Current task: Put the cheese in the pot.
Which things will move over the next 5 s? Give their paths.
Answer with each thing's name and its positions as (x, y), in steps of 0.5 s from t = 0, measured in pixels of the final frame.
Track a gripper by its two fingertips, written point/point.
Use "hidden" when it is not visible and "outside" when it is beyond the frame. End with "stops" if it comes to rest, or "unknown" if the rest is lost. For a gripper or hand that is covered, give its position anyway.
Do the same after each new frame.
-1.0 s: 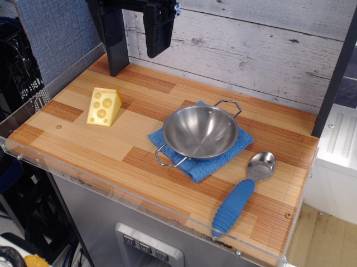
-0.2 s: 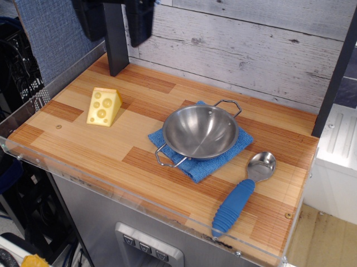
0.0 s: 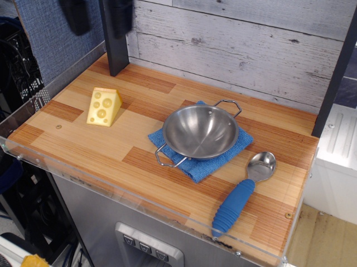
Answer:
yellow cheese wedge: (104, 106) (104, 106) (104, 106) (104, 106) (104, 106) (104, 106) (103, 106) (105, 107) (107, 107) (136, 91) (165, 75)
black robot gripper: (80, 34)/(121, 37) (59, 57)/(93, 65) (50, 84)/(84, 92) (56, 96)/(92, 99) (79, 109)/(114, 115) (87, 102)/(121, 108) (80, 95)/(113, 101) (85, 103)/(117, 109) (91, 111)/(120, 117) (120, 95)/(151, 101) (150, 78)/(182, 85)

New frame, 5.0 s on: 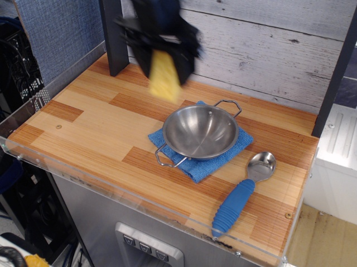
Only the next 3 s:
yellow cheese wedge: (165, 75) (218, 130) (198, 111) (185, 109) (199, 112) (197, 133) (196, 137)
steel pot with two handles: (200, 132) (200, 133) (199, 133) (192, 126) (198, 136) stops
black robot gripper: (150, 78)/(182, 85) (201, 129)/(236, 144) (182, 110)/(214, 122) (169, 110)/(199, 122) (182, 112)/(215, 125) (174, 107)/(212, 119) (164, 84)/(205, 95)

